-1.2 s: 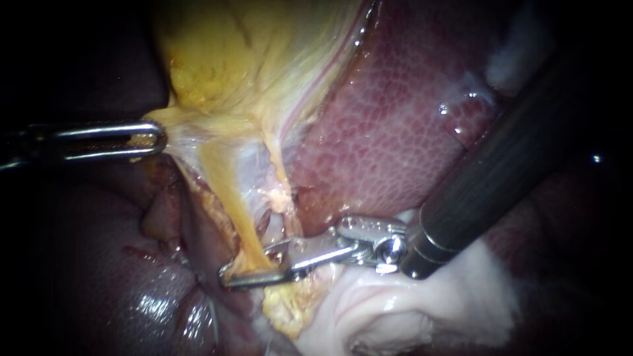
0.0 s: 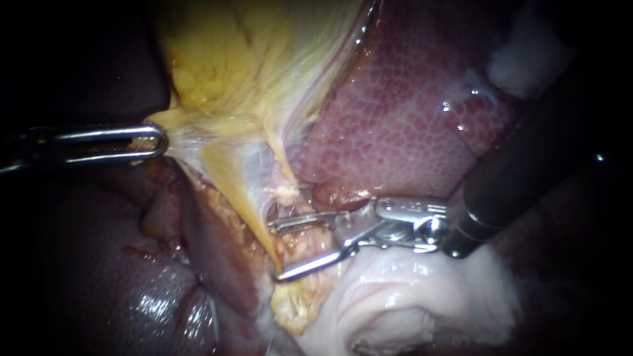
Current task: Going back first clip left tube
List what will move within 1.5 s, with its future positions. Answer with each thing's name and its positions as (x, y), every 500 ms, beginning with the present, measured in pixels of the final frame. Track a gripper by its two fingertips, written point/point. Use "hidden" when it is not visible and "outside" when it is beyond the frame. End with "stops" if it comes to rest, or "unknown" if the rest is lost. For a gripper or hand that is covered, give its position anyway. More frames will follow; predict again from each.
yellow gallbladder with duct: (255, 87) (257, 88) (260, 90) (279, 93)
left gripper: (167, 141)/(162, 134) (172, 146)/(167, 139) (177, 152)/(172, 145) (228, 167)/(224, 161)
right gripper: (269, 225)/(278, 278) (329, 203)/(344, 260) (389, 175)/(405, 235) (387, 178)/(404, 238)

